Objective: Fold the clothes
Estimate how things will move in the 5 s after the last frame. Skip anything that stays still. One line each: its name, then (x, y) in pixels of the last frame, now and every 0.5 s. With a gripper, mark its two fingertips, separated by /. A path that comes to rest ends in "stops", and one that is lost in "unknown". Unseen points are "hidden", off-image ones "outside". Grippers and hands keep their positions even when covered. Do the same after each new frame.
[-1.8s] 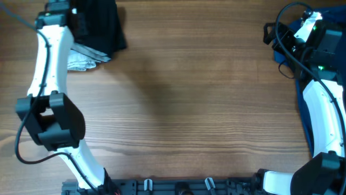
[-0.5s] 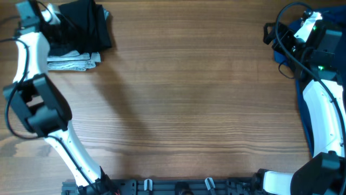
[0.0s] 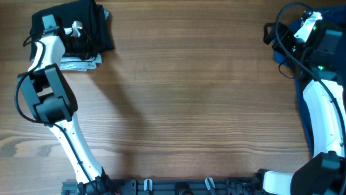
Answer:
robot's left gripper: (105, 44)/(105, 44) (30, 34)/(30, 34) (52, 61)/(52, 61) (66, 12)/(66, 12) (77, 40)/(77, 40) (80, 50)/(80, 50) (81, 57)/(81, 57) (72, 49)/(78, 45) (52, 12)/outside stops

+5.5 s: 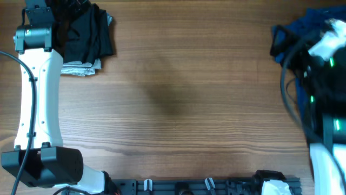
robot's left gripper: (53, 13)/outside (53, 13)/outside (53, 14)/outside (53, 14)/outside (53, 14)/outside (53, 13)/outside (56, 27)/(86, 9) (68, 110)/(97, 96) (82, 105)/(106, 97) (83, 105)/(107, 98) (86, 106)/(112, 101)
robot's right gripper: (280, 28)/(309, 38) (287, 95)/(315, 100) (263, 93)/(286, 96) (248, 97)/(276, 96) (244, 100)/(272, 99) stops

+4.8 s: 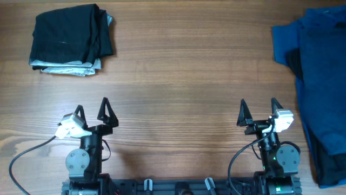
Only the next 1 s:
robot's left gripper: (80, 106)/(104, 98) (87, 104)/(117, 103) (88, 103)/(117, 104)

